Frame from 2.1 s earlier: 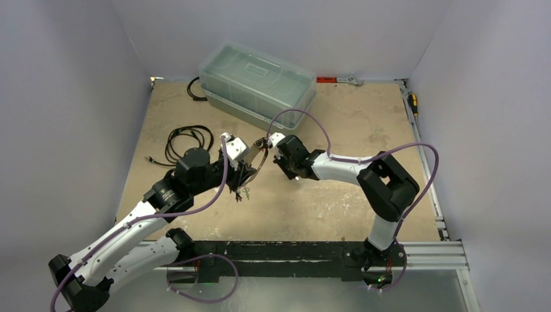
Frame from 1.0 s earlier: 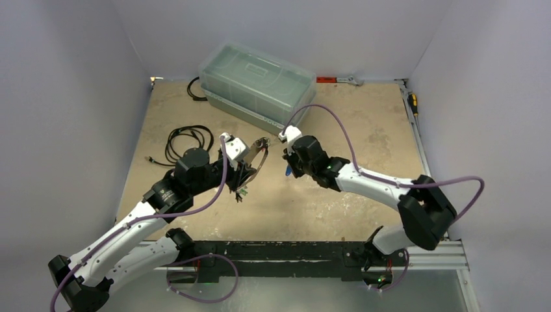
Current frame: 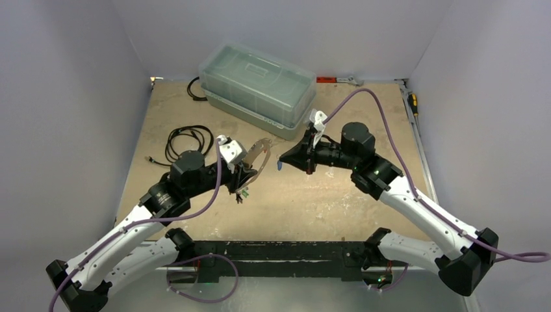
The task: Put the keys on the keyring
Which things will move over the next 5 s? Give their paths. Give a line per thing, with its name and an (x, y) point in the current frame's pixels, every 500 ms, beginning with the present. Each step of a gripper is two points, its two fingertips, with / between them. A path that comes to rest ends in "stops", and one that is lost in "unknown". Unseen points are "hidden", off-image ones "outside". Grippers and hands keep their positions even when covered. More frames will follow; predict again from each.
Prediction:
key with blue tag: (280, 164) (274, 148) (268, 149) (266, 150) stops
robot's right gripper: (280, 157)/(280, 157) (270, 140)/(270, 140) (267, 144)/(268, 144) (266, 142)/(266, 142) (265, 141)/(265, 141) stops

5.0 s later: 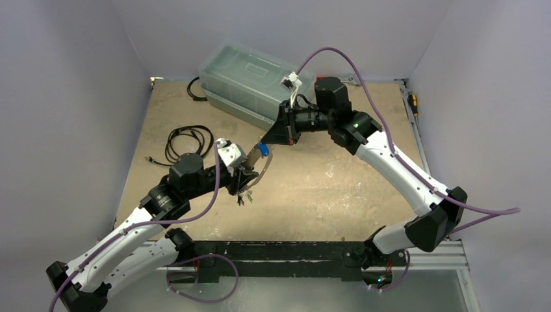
key with blue tag: (263, 148) (262, 149) (262, 150) (262, 151) (263, 153) (263, 153) (263, 154) (263, 155) (265, 155) (268, 156) (269, 159)
robot's right gripper: (262, 139)/(262, 139) (261, 140)/(261, 140) (262, 141)/(262, 141) (261, 144)/(265, 141) (272, 146)/(278, 134) (266, 142)/(270, 130) (258, 142)/(260, 134) (256, 144)/(260, 134) (259, 142)/(259, 142) (262, 142)/(262, 141) (257, 152)/(257, 152)

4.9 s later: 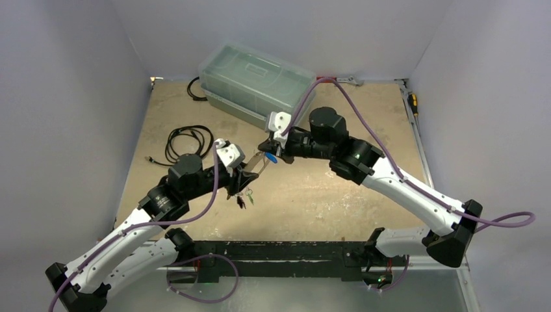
large metal keyring with keys: (253, 172) (253, 179) (254, 182) (252, 180) (251, 179) (250, 181) (250, 181) (256, 185) (265, 185) (265, 186) (266, 191)
key with blue tag: (270, 157) (265, 166) (264, 169) (262, 168) (258, 163) (257, 167) (257, 168) (260, 172) (267, 175) (269, 179) (269, 182)
robot's right gripper: (258, 147)/(258, 147) (256, 158)/(256, 158) (253, 163)/(253, 163) (253, 165)/(253, 165) (254, 167)/(257, 153) (252, 172)/(254, 161) (249, 168)/(249, 168) (257, 169)/(257, 169) (264, 170)/(264, 169) (265, 172)/(265, 171) (264, 177)/(264, 177)

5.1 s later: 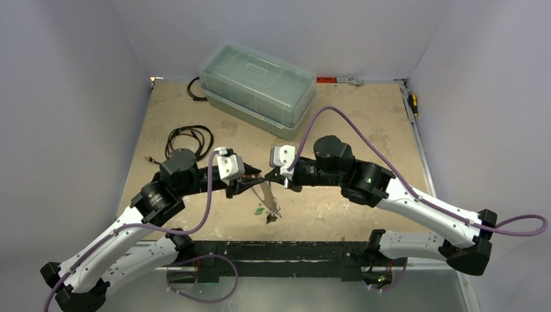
large metal keyring with keys: (266, 192) (266, 191) (265, 189) (263, 188) (261, 187) (257, 183) stops
key with blue tag: (269, 183) (268, 182) (267, 181) (265, 180) (262, 179) stops
robot's right gripper: (264, 178)/(264, 177) (264, 178)/(264, 177) (263, 178)/(263, 177) (267, 173)/(269, 164) (261, 174)/(261, 172) (262, 175)/(262, 174) (262, 179)/(265, 167) (260, 175)/(261, 172) stops

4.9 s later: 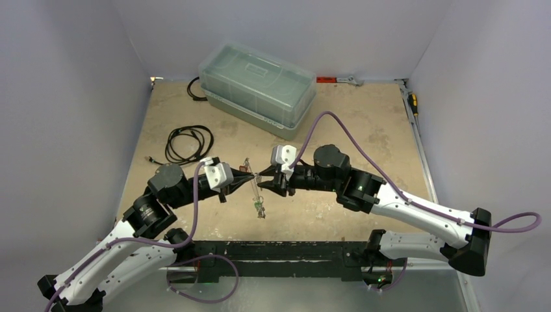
key with blue tag: (258, 178) (257, 177) (255, 178) (256, 178) (256, 178) (256, 178) (255, 177) (257, 178) (257, 179) (258, 184) (258, 190)
robot's right gripper: (258, 184)/(260, 173) (258, 185)/(260, 173) (259, 176)/(261, 169) (259, 176)/(261, 170) (258, 177)/(259, 173) (258, 175)/(258, 175) (255, 176)/(255, 176) (255, 183)/(256, 175) (260, 175)/(263, 164) (255, 177)/(255, 172) (255, 185)/(255, 184)

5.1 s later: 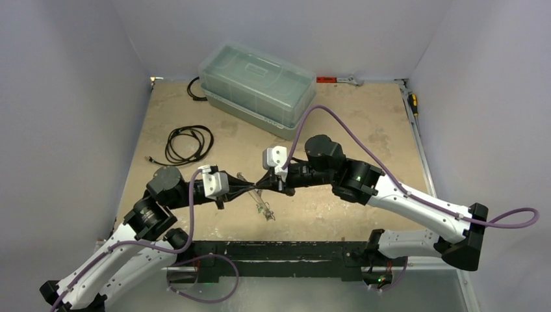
large metal keyring with keys: (256, 194) (256, 198) (265, 181) (277, 161) (274, 157) (276, 154) (276, 153) (275, 153) (278, 155) (277, 157) (274, 158)
key with blue tag: (258, 191) (260, 194) (269, 173) (280, 151) (279, 147) hidden hidden hidden hidden hidden hidden
robot's left gripper: (257, 185)/(257, 186) (258, 181)/(260, 199) (244, 146)/(260, 169) (253, 140)/(273, 154) (272, 138)/(289, 153) (276, 133)/(287, 143) (281, 135)/(286, 140) (279, 133)/(291, 144) (286, 138)/(287, 139) (285, 144)/(286, 145) (286, 152)/(286, 153)
robot's right gripper: (255, 187)/(255, 186) (254, 188)/(254, 187) (267, 153)/(267, 152) (279, 139)/(280, 139) (279, 137)/(279, 137) (281, 134)/(282, 134) (281, 134)/(281, 134) (280, 132)/(281, 132) (280, 133)/(280, 133) (280, 137)/(280, 136) (282, 141)/(283, 141)

